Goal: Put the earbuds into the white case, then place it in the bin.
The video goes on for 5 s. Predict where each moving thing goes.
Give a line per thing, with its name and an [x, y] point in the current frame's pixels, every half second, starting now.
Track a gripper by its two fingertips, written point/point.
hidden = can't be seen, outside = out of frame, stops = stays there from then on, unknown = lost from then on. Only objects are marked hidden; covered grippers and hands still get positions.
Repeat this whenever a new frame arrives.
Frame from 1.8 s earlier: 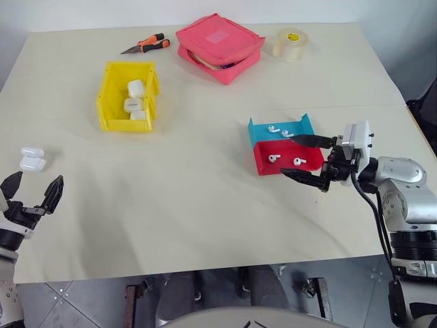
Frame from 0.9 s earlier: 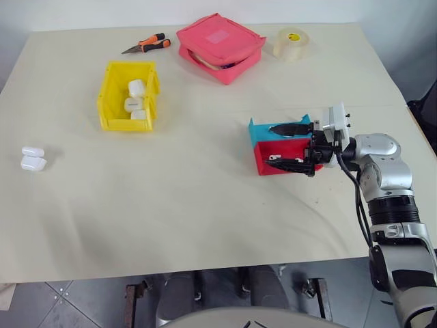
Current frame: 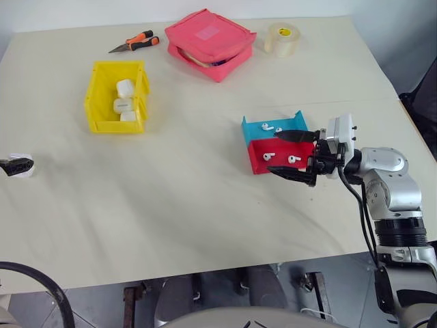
white earbud charging case: [22, 165] [23, 164] [25, 162] [26, 163] [36, 167] [58, 175] [61, 189] stops
white earbud: [294, 159] [294, 159] [295, 159] [296, 159] [298, 160] [302, 161] [299, 159] stops
white earbud: [268, 156] [269, 156] [270, 156] [270, 156] [272, 156] [277, 157] [273, 156] stops
white earbud: [267, 127] [268, 127] [269, 127] [269, 127] [271, 128] [276, 128] [272, 128] stops
left gripper: [29, 169]/[34, 162] [33, 167]/[38, 162] [36, 165]/[41, 161] [38, 164]/[43, 161] [48, 169]/[53, 167] [74, 175]/[81, 174] [79, 187]/[88, 188] [71, 191]/[77, 197] [73, 195]/[79, 203] [74, 192]/[81, 197] [74, 191]/[81, 198]

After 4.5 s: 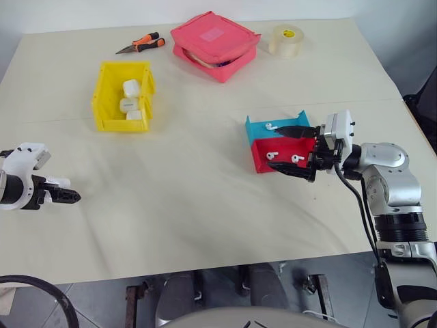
white earbud charging case: [57, 190] [59, 189] [80, 169] [134, 158] [197, 149] [253, 145] [257, 160] [249, 165] [250, 172] stops
white earbud: [298, 159] [298, 159] [299, 159] [302, 160] [305, 161] [308, 161] [310, 162] [311, 163] [310, 163] [309, 162] [307, 161]
white earbud: [272, 156] [272, 156] [274, 156] [277, 156] [279, 157] [282, 158] [284, 158] [285, 159] [284, 159] stops
white earbud: [271, 127] [271, 127] [273, 127] [276, 128] [279, 128] [282, 128] [284, 130] [285, 130] [284, 130] [283, 129] [281, 128]
left gripper: [74, 192]/[81, 197] [74, 191]/[81, 198] [89, 173]/[97, 178] [140, 158]/[148, 170] [200, 145]/[208, 166] [254, 137]/[261, 165] [259, 152]/[266, 179] [250, 156]/[260, 183] [251, 163]/[261, 191] stops
right gripper: [274, 131]/[267, 164] [274, 130]/[267, 163] [275, 131]/[268, 164] [285, 137]/[275, 171] [296, 145]/[283, 178] [306, 153]/[292, 186] [312, 151]/[297, 181] [309, 156]/[300, 175] [310, 155]/[305, 171] [305, 154]/[302, 169] [305, 152]/[303, 166]

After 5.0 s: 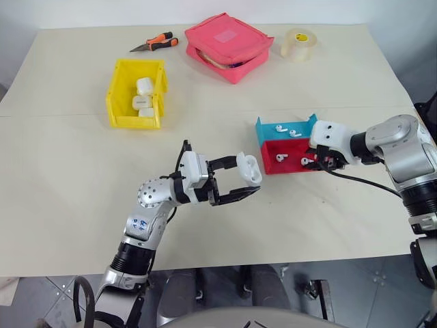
white earbud charging case: [249, 169] [249, 168] [247, 169] [242, 166] [233, 161] [225, 155] [222, 153] stops
white earbud: [307, 161] [305, 161] [287, 164] [285, 166] [285, 166] [285, 166] [285, 165] [286, 163] [289, 160] stops
left gripper: [251, 161]/[261, 187] [250, 160]/[260, 187] [249, 161]/[259, 187] [243, 158]/[253, 183] [234, 152]/[245, 177] [225, 147]/[238, 171] [222, 145]/[235, 168] stops
right gripper: [305, 152]/[303, 166] [302, 156]/[300, 164] [295, 151]/[294, 155] [301, 143]/[297, 153] [296, 145]/[290, 158] [290, 147]/[283, 164] [286, 150]/[279, 167] [285, 150]/[278, 167] [287, 147]/[279, 162] [287, 148]/[281, 165] [290, 147]/[285, 166]

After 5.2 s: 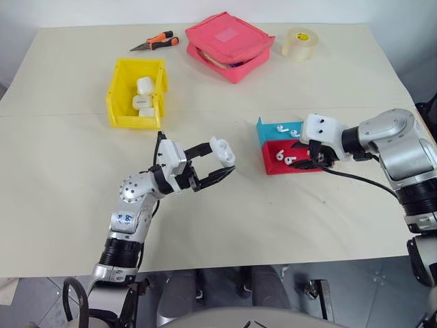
white earbud charging case: [223, 152] [224, 155] [225, 171] [225, 180] [225, 179] [225, 179] [231, 179] [243, 177] [247, 177] stops
white earbud: [290, 160] [290, 160] [289, 160] [289, 159] [289, 159] [288, 155] [281, 153] [272, 158] [256, 160] [247, 161] [249, 164]
left gripper: [223, 143]/[236, 166] [224, 146]/[238, 169] [227, 162]/[237, 188] [227, 171]/[236, 199] [227, 170]/[236, 198] [228, 170]/[236, 197] [234, 170]/[242, 198] [247, 168]/[253, 197] [252, 167]/[256, 198] stops
right gripper: [291, 147]/[288, 165] [285, 148]/[286, 166] [285, 149]/[286, 167] [283, 149]/[285, 167] [284, 151]/[286, 165] [285, 150]/[284, 159] [279, 147]/[276, 156] [270, 152]/[265, 162] [252, 153]/[249, 164] [244, 154]/[240, 165] [247, 157]/[244, 168]

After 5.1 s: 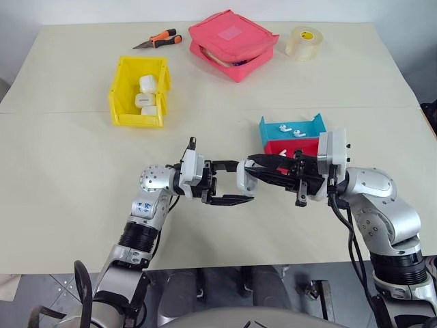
white earbud charging case: [247, 178] [243, 175] [239, 171] [236, 170] [236, 171] [237, 170] [238, 169] [236, 164] [228, 153] [221, 142] [221, 142]
white earbud: [250, 165] [251, 165] [245, 161] [238, 159] [237, 156] [238, 157] [242, 160] [240, 156] [232, 146] [223, 135] [223, 136]
left gripper: [251, 167]/[255, 198] [248, 164]/[250, 194] [245, 160]/[248, 190] [242, 159]/[246, 189] [242, 159]/[245, 190] [243, 159]/[246, 189] [244, 159]/[247, 188] [241, 154]/[245, 183] [232, 144]/[239, 171] [222, 133]/[233, 159] [222, 133]/[233, 160]
right gripper: [248, 157]/[244, 168] [249, 158]/[247, 170] [243, 154]/[240, 166] [236, 151]/[234, 163] [234, 148]/[232, 160] [236, 149]/[234, 161] [240, 152]/[238, 164] [249, 147]/[247, 161] [269, 132]/[265, 146] [289, 117]/[283, 131] [327, 125]/[320, 139]

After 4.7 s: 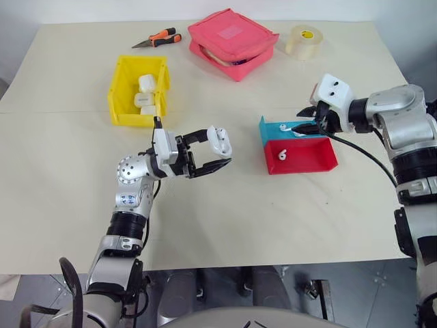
white earbud charging case: [219, 142] [222, 143] [226, 141] [221, 141] [214, 141] [214, 139] [213, 138] [212, 139] [211, 138] [218, 145] [226, 151]
white earbud: [221, 135] [225, 136] [228, 134] [223, 133] [215, 133] [214, 132] [214, 130] [213, 131] [212, 131] [220, 137] [227, 144]
white earbud: [284, 128] [286, 128] [285, 128] [284, 128] [284, 128] [281, 127] [279, 126] [279, 126] [279, 126] [276, 128] [273, 130]
left gripper: [221, 133]/[231, 159] [224, 134]/[234, 160] [227, 133]/[238, 159] [222, 132]/[234, 158] [214, 131]/[228, 156] [214, 130]/[227, 155] [213, 129]/[227, 154] [212, 130]/[226, 154] [211, 129]/[225, 154] [219, 136]/[231, 161] [227, 142]/[238, 168]
right gripper: [296, 115]/[290, 129] [348, 131]/[340, 146] [364, 129]/[355, 145] [318, 112]/[310, 127] [282, 112]/[277, 124] [279, 116]/[275, 128] [277, 119]/[272, 132] [275, 122]/[270, 132] [276, 124]/[272, 131] [274, 125]/[271, 133] [272, 126]/[269, 135]

